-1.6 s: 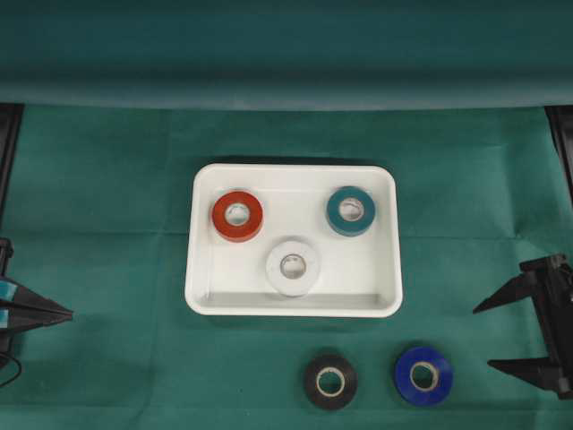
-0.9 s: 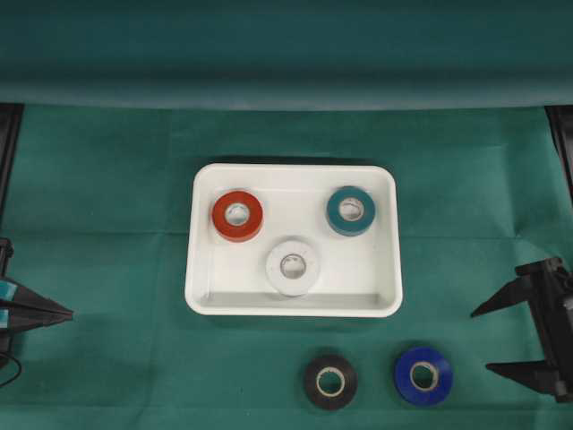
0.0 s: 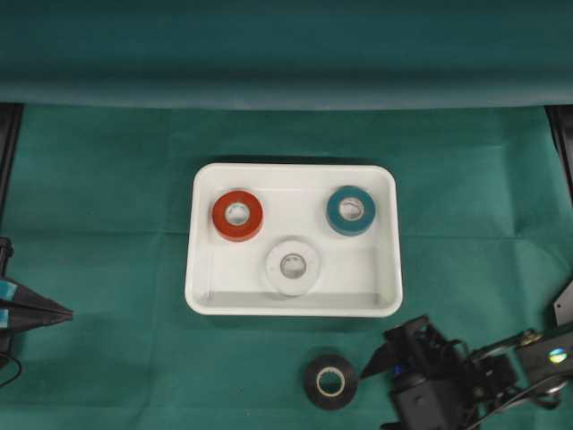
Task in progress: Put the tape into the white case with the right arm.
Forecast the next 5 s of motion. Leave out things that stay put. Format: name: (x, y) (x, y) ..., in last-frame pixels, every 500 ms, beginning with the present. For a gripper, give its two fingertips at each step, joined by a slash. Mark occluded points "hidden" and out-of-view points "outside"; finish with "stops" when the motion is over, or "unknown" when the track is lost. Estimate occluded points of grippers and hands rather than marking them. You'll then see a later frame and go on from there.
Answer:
black tape roll: (330, 382) (330, 382) (331, 382) (331, 385) (332, 388) (330, 383) (325, 366) (315, 291) (307, 223) (304, 202) (293, 207)
right gripper: (360, 376)/(380, 426) (341, 382)/(359, 427) (328, 388)/(343, 424) (328, 392)/(338, 418) (327, 396)/(333, 412) (325, 394)/(331, 410) (319, 378)/(324, 394) (309, 301)/(312, 317) (300, 232)/(302, 246) (297, 211)/(298, 226) (296, 207)/(297, 242)

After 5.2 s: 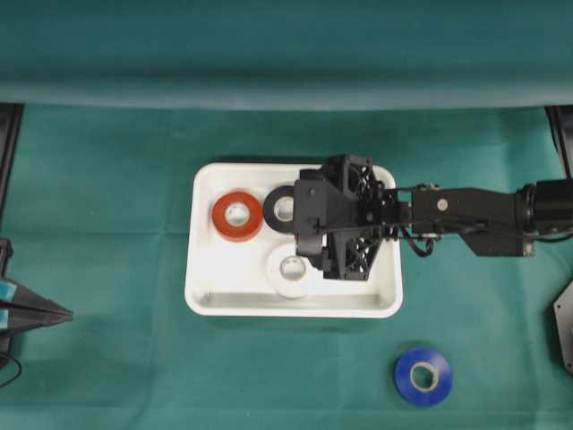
right gripper: (295, 204)/(296, 251) (348, 204)/(346, 252) (413, 228)/(413, 277) (462, 240)/(460, 287) (470, 267)/(474, 314) (471, 297)/(482, 346) (453, 310)/(466, 359) (431, 318)/(446, 367) (428, 322)/(443, 371) (405, 336)/(421, 382) (404, 346)/(415, 374)

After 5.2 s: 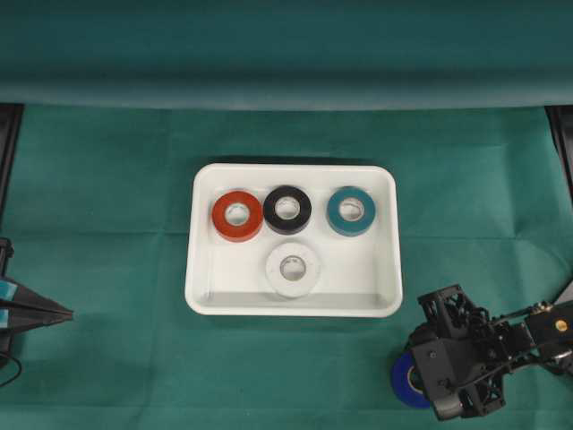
blue tape roll: (420, 379) (410, 378) (401, 377) (383, 378) (361, 357) (357, 304) (361, 276) (367, 273) (359, 271) (344, 264) (344, 263)
right gripper: (404, 350)/(413, 371) (395, 350)/(403, 369) (387, 350)/(394, 368) (368, 351)/(375, 369) (346, 330)/(351, 347) (346, 278)/(348, 295) (351, 250)/(353, 266) (357, 247)/(359, 263) (359, 241)/(361, 270) (366, 232)/(367, 280) (415, 235)/(414, 283)

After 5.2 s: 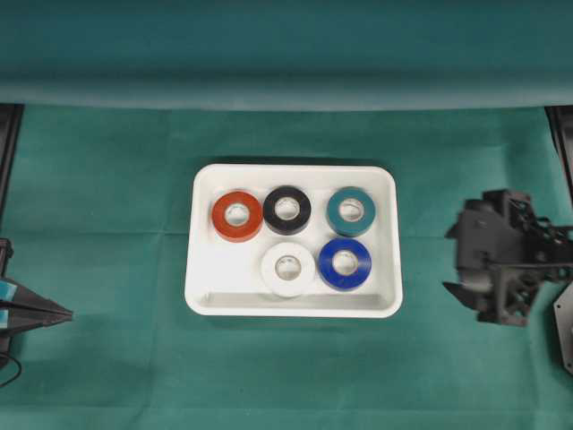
right gripper: (445, 236)/(442, 284) (459, 261)/(461, 308) (469, 317)/(484, 365) (477, 365)/(503, 412) (457, 407)/(487, 426) outside outside outside outside outside outside

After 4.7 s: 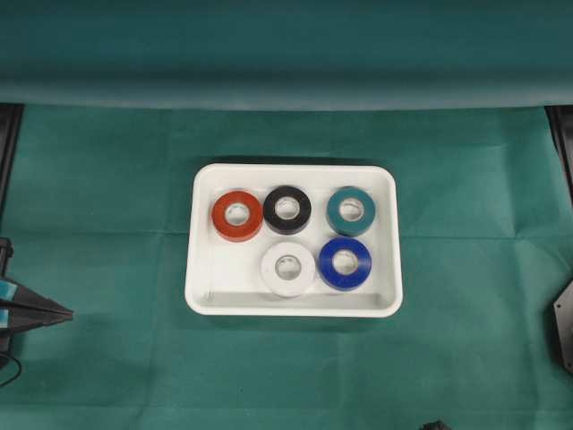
yellow tape roll: hidden hidden hidden (238, 391) (238, 327) (239, 276) (236, 269) (234, 273) stops
right gripper: outside outside outside (220, 374)/(225, 391) (224, 307)/(226, 323) (227, 253)/(228, 269) (227, 233)/(228, 267) (269, 225)/(270, 272) (346, 237)/(347, 286) (422, 252)/(424, 303) (457, 263)/(459, 315)

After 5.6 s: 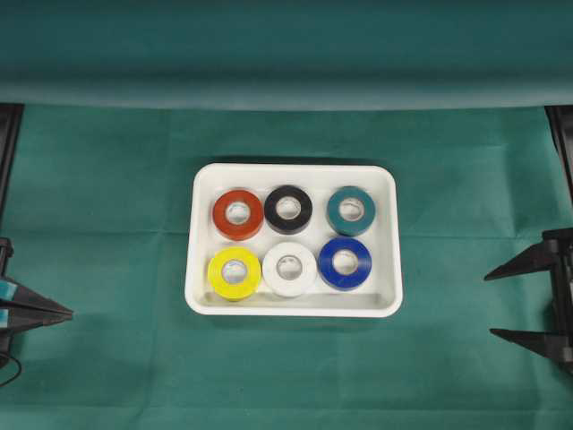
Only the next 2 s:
right gripper: (484, 279)/(490, 331) (484, 283)/(490, 335) (480, 291)/(488, 344) (482, 294)/(490, 346) (482, 297)/(491, 348)

